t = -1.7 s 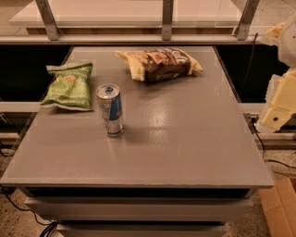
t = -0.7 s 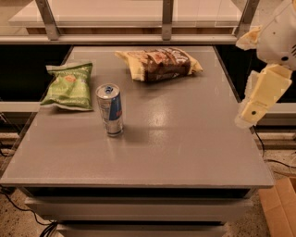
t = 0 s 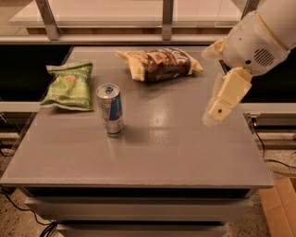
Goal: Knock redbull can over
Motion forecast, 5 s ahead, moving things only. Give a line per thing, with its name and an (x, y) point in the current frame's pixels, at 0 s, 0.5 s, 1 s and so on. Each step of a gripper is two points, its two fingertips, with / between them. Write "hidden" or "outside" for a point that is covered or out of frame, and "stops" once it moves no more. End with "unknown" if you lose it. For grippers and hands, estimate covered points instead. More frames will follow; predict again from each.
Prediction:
Red Bull can: (111, 110) (111, 110) (111, 110) (111, 110) (111, 110) (111, 110) (111, 110) (111, 110) (111, 110) (110, 114) (120, 104)
robot gripper: (207, 122)/(203, 55) (189, 122)/(185, 60) (173, 120)/(169, 64) (156, 127)/(159, 71) (141, 133)/(149, 76) (127, 136)/(140, 81) (116, 136)/(133, 87) (106, 132)/(125, 88) (94, 120)/(113, 93) (95, 112)/(107, 95) (105, 106)/(115, 88)

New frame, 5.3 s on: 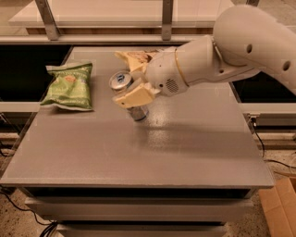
Red Bull can: (129, 95) (133, 90) (131, 92) (125, 98) (115, 108) (109, 115) (104, 122) (102, 126) (101, 129) (100, 132) (99, 133)
robot gripper: (115, 100)/(123, 81) (120, 100)/(123, 79) (120, 106)/(118, 83) (117, 116)/(109, 91) (114, 128)/(100, 103) (108, 135)/(95, 111) (103, 143)/(90, 118) (100, 146)/(89, 121) (97, 148)/(88, 124) (95, 151)/(88, 126) (93, 152)/(86, 127)

